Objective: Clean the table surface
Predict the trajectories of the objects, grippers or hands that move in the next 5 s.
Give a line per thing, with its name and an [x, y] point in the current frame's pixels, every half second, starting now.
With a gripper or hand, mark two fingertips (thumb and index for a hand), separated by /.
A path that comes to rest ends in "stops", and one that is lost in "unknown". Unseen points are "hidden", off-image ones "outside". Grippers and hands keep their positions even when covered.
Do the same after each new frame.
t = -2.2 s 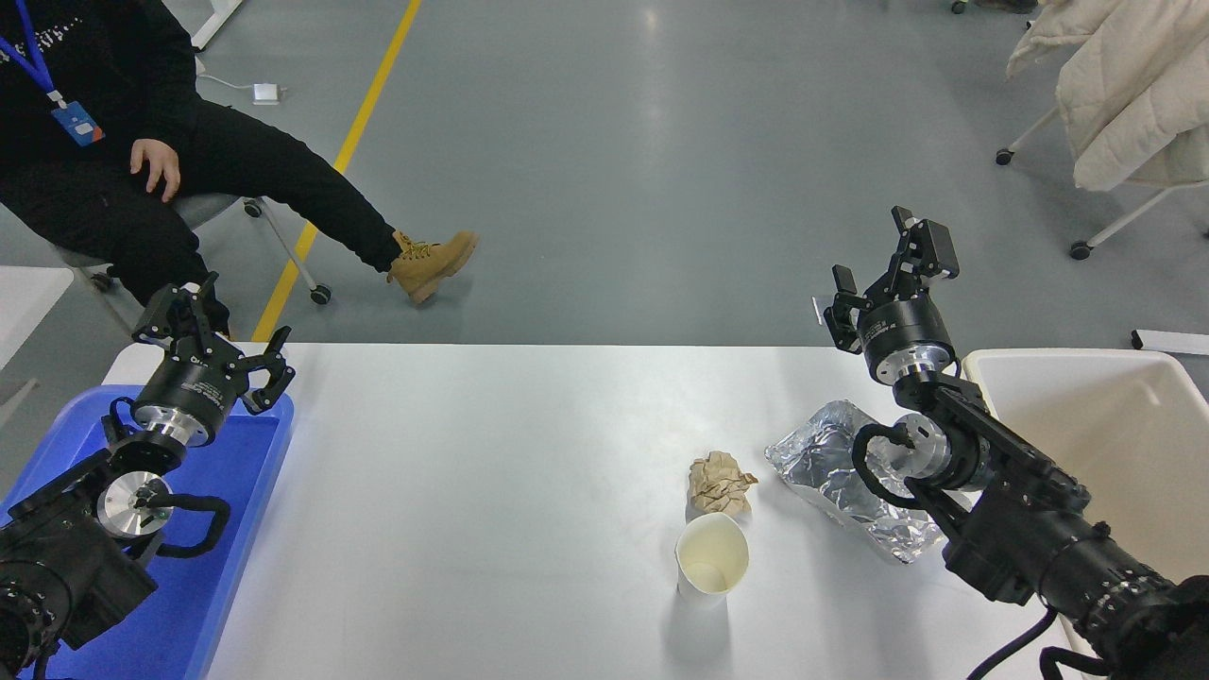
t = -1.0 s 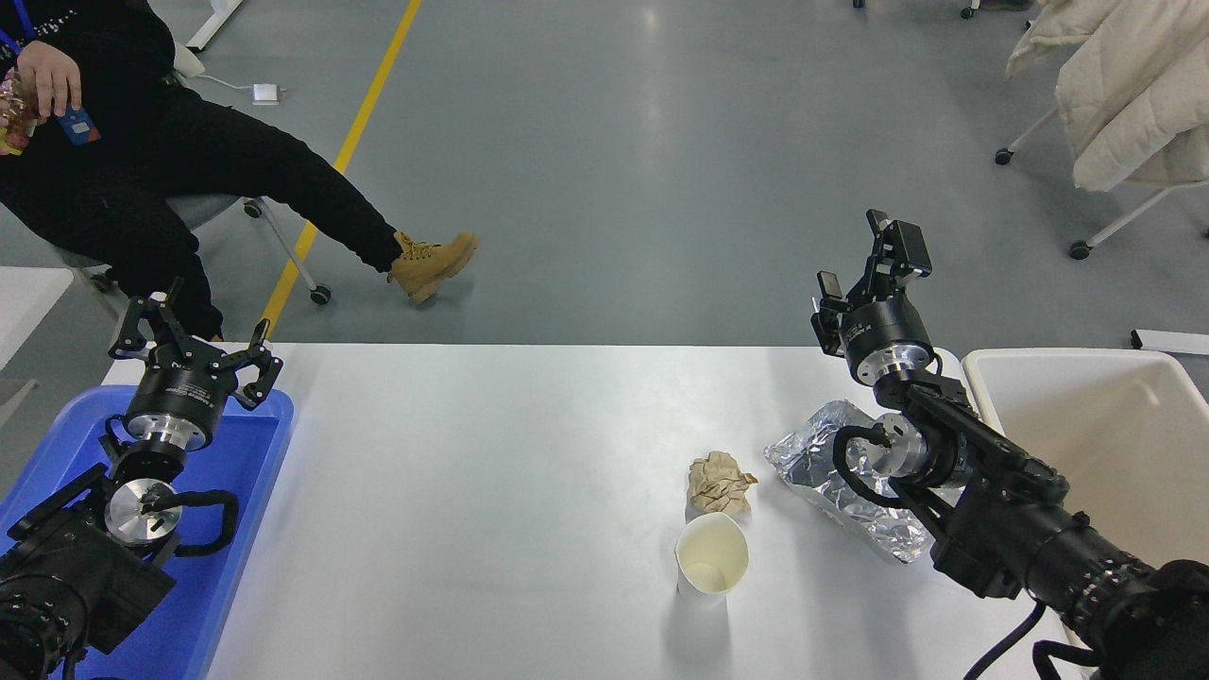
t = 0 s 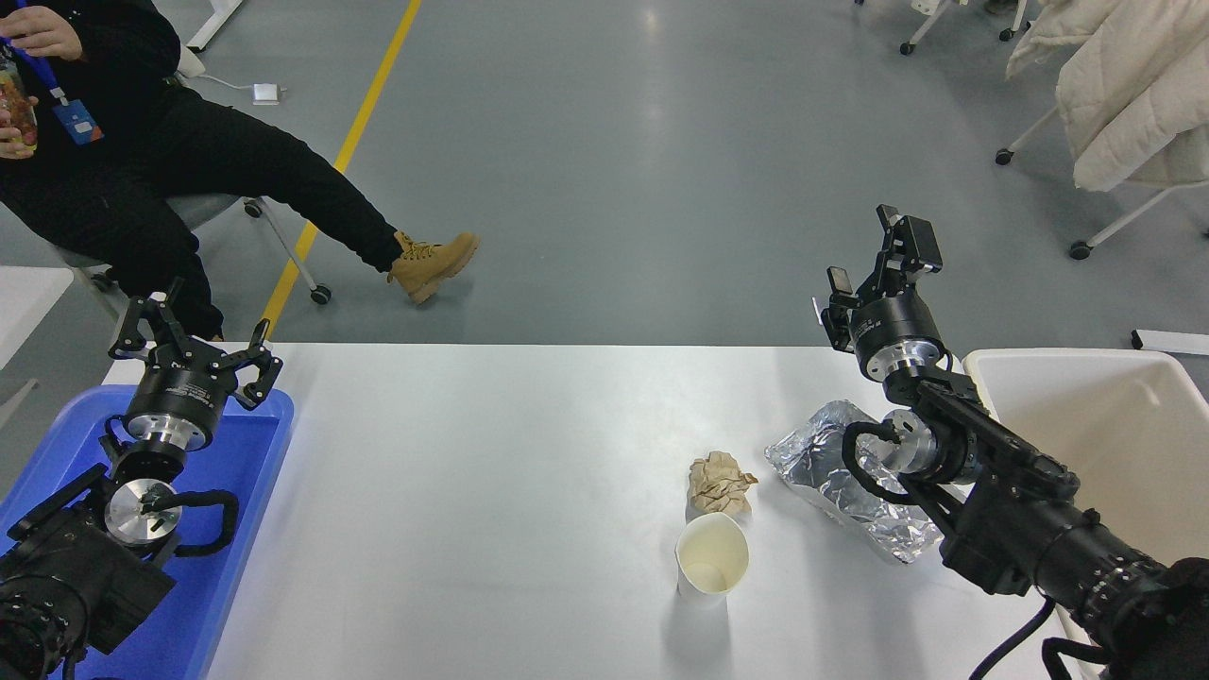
human hand on the left: [23, 121]/[32, 147] outside [57, 91]/[91, 106] [48, 88]/[72, 101] [42, 81]/[63, 89] [56, 87]/[77, 100] [35, 97]/[51, 112] outside outside outside outside
human hand on the right: [4, 26]/[11, 43] [26, 4]/[43, 13] [35, 36]/[41, 50] [49, 66]/[50, 80] [61, 69]/[64, 80] [68, 80]/[71, 92] [40, 86]/[45, 103] outside outside outside outside
robot's right gripper: [886, 202]/[839, 259] [891, 200]/[845, 257] [890, 204]/[858, 264] [834, 258]/[846, 310] [861, 333]/[893, 381] [869, 341]/[902, 389] [879, 323]/[912, 371] [882, 317]/[914, 366] [890, 312]/[922, 362] [892, 309]/[924, 358] [899, 306]/[931, 355]

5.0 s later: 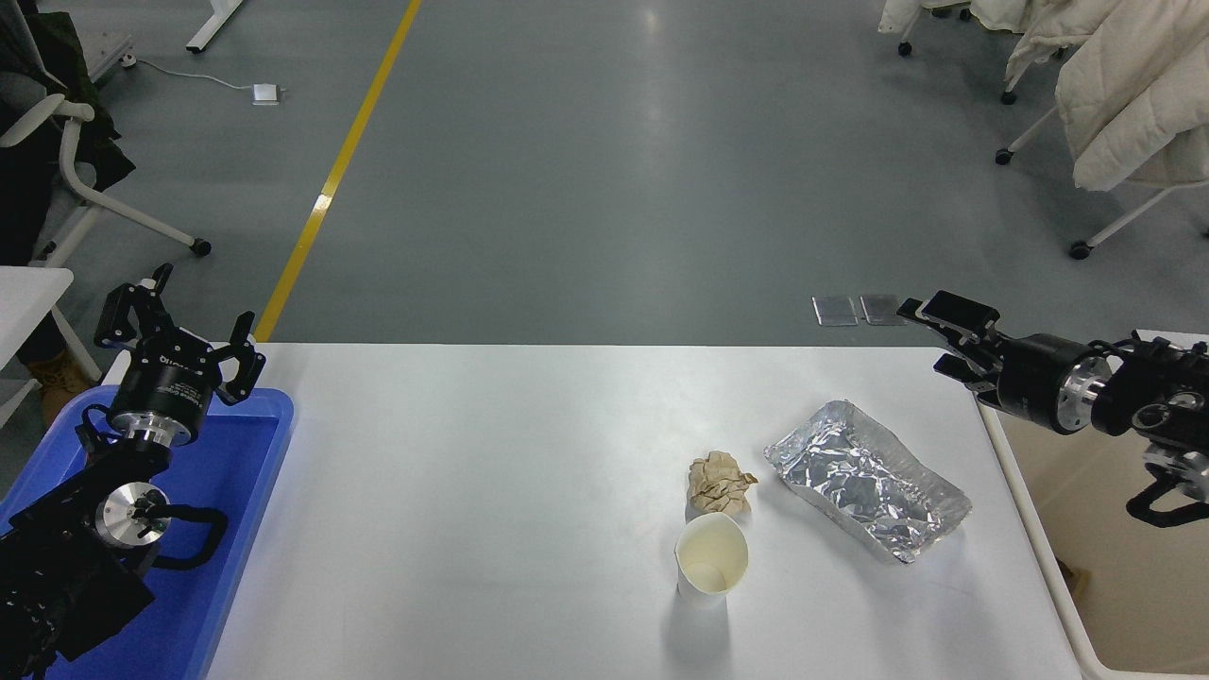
robot's right gripper: [899, 306]/[931, 355] [900, 306]/[932, 356] [902, 315]/[934, 364] [924, 392]/[967, 438] [922, 486]/[976, 515] [844, 534]/[902, 549] [754, 528]/[813, 556] [707, 550]/[767, 574] [698, 555]/[752, 574] [711, 555]/[718, 557] [735, 564]/[735, 564]

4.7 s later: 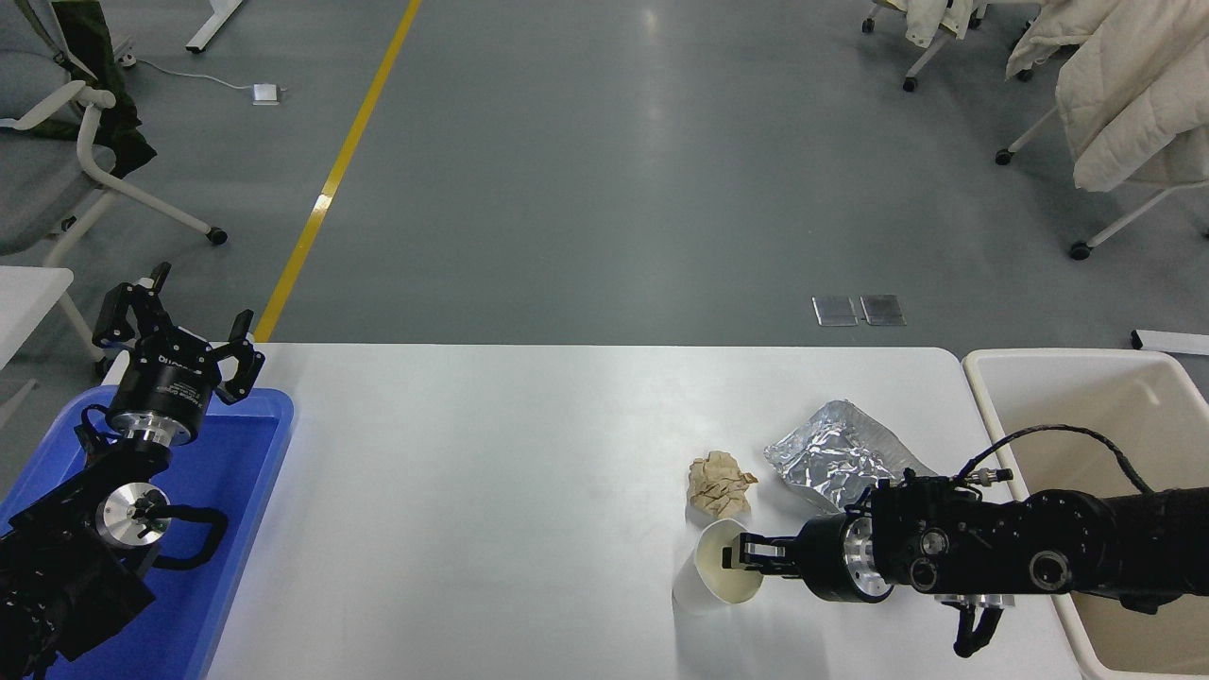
white paper cup: [718, 567] [733, 556] [797, 506] [940, 425] [1033, 387] [1116, 350] [1175, 378] [1183, 424] [1157, 448] [1151, 461] hidden
robot's right gripper: [722, 561]/[722, 561] [746, 556]/[746, 556] [814, 506]/[814, 506] [953, 426]/[953, 426] [1033, 395]/[1033, 395] [1128, 343]/[1128, 343] outside outside [1163, 460]/[1163, 460] [1163, 473]/[1163, 473] [1161, 435]/[1200, 506]

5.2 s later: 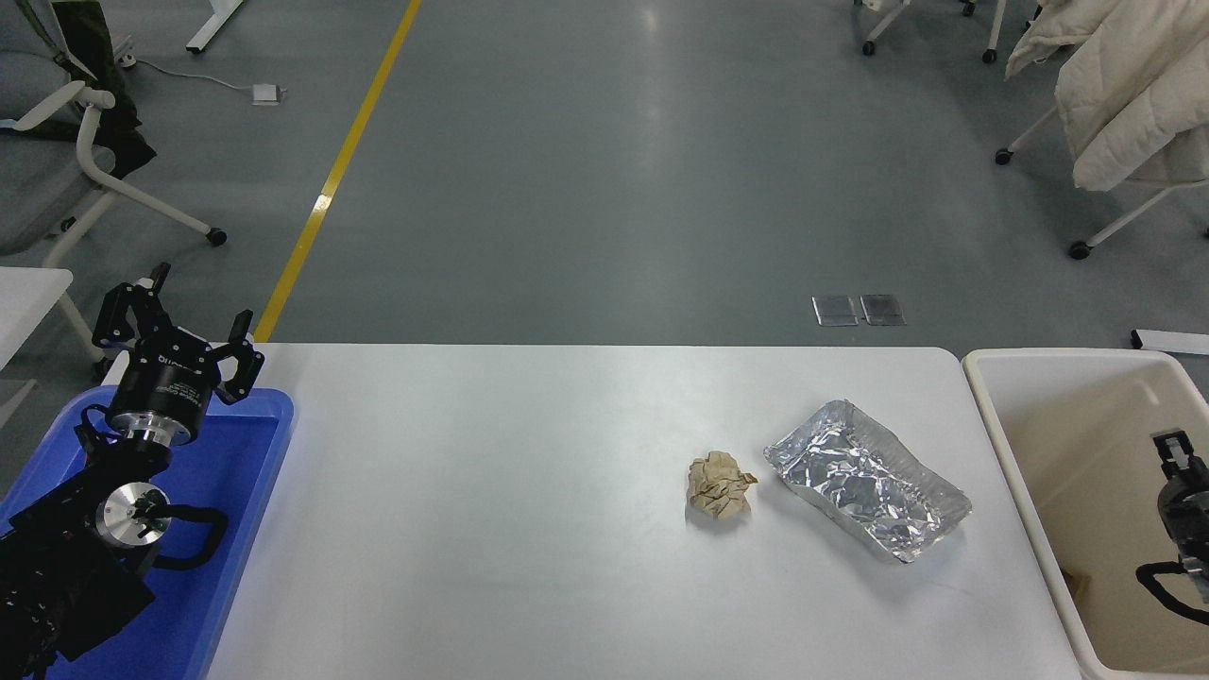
human hand on the left: outside outside outside outside outside outside outside outside [168, 28]/[167, 44] [264, 13]/[260, 27] [379, 33]/[373, 46]
robot's right gripper: [1167, 433]/[1202, 504] [1203, 393]/outside outside [1172, 312]/[1128, 383] [1029, 280]/[979, 345] [936, 277]/[883, 338] [895, 303]/[842, 361] [895, 299]/[843, 356] [880, 303]/[842, 364] [870, 284]/[878, 345] [933, 411]/[982, 458]

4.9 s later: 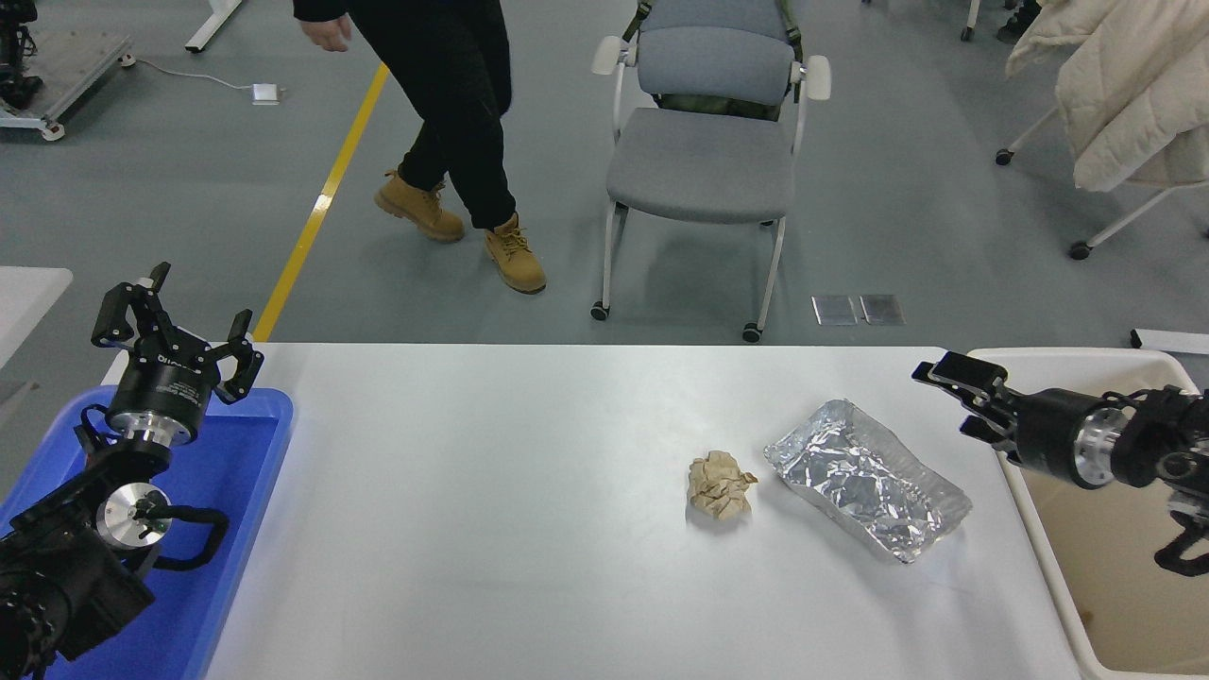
silver foil bag: [867, 480] [867, 480] [867, 480] [867, 480] [867, 480] [860, 488] [890, 470] [969, 450] [1050, 421] [1117, 385] [1143, 374]
human hand on the left: [350, 36]/[344, 49] [497, 23]/[490, 32] [620, 38]/[612, 53] [682, 24]/[673, 37] [730, 6]/[722, 11] outside outside outside [765, 55]/[758, 68] [886, 42]/[877, 51] outside
human hand on the right: outside outside outside outside outside outside [938, 46]/[943, 60] [991, 61]/[994, 74] [1008, 112]/[1014, 128] [1086, 217]/[1106, 232] [1127, 215]/[1138, 227]
robot's right gripper: [917, 379]/[960, 427] [957, 488]/[1015, 549] [909, 503]/[958, 569] [899, 510]/[939, 561] [916, 536]/[916, 536] [915, 535]/[915, 535] [943, 503]/[943, 503] [1057, 467]/[1057, 467] [1138, 436]/[1138, 436] outside outside

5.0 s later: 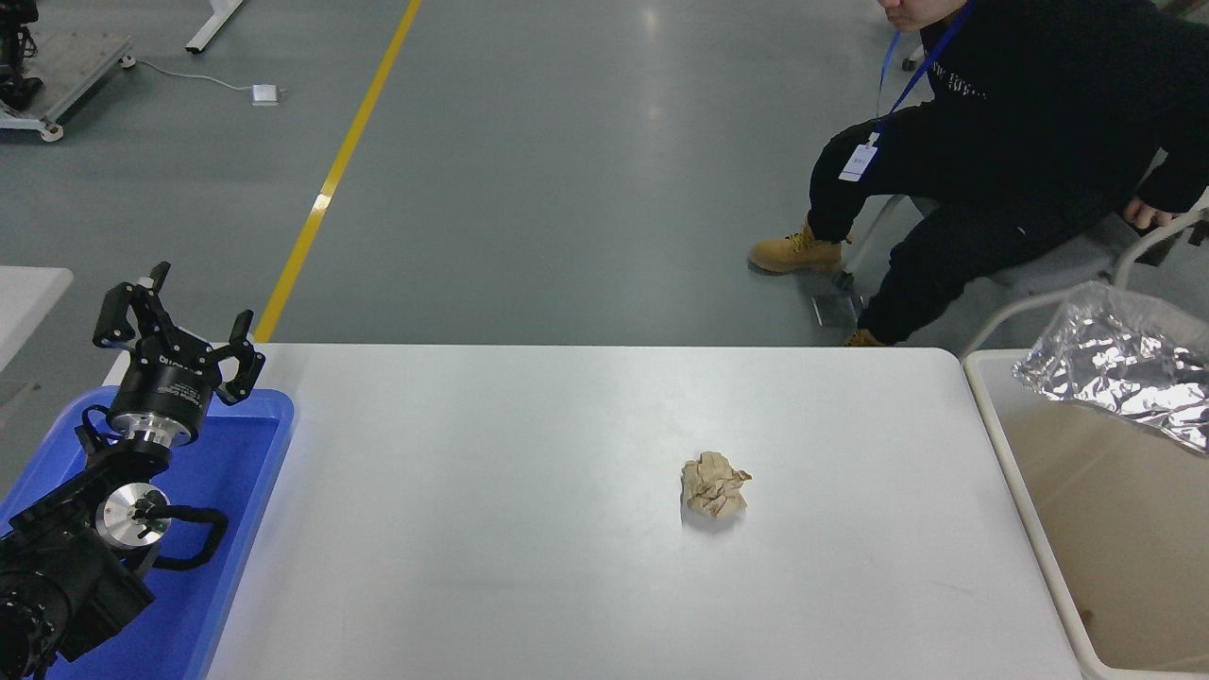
silver foil bag: [1143, 372] [1134, 438] [1110, 482] [1107, 491] hidden hidden hidden hidden hidden hidden hidden
human hand on the left: outside [943, 83]/[926, 91] [958, 156]/[943, 166] [968, 177]/[952, 185] [971, 150]/[956, 153] [964, 84]/[955, 80] [948, 75]/[935, 79] [926, 103]/[905, 112] [930, 181]/[914, 192] stops
human hand on the right: [1128, 215]/[1139, 227] [1083, 212]/[1074, 238] [1031, 208]/[1038, 229] [1065, 200]/[1071, 223] [1119, 198]/[1120, 224] [1080, 208]/[1079, 229] [1055, 212]/[1059, 225] [988, 199]/[991, 210] [965, 211]/[979, 216] [970, 218]/[968, 228] [968, 218]/[961, 229]
robot's right gripper: outside outside [1198, 541]/[1201, 546] [1189, 505]/outside outside [1127, 337]/[1118, 410] [990, 277]/[927, 332] [906, 271]/[845, 321] [890, 265]/[827, 314] [810, 254]/[774, 317] [705, 369]/[746, 414]

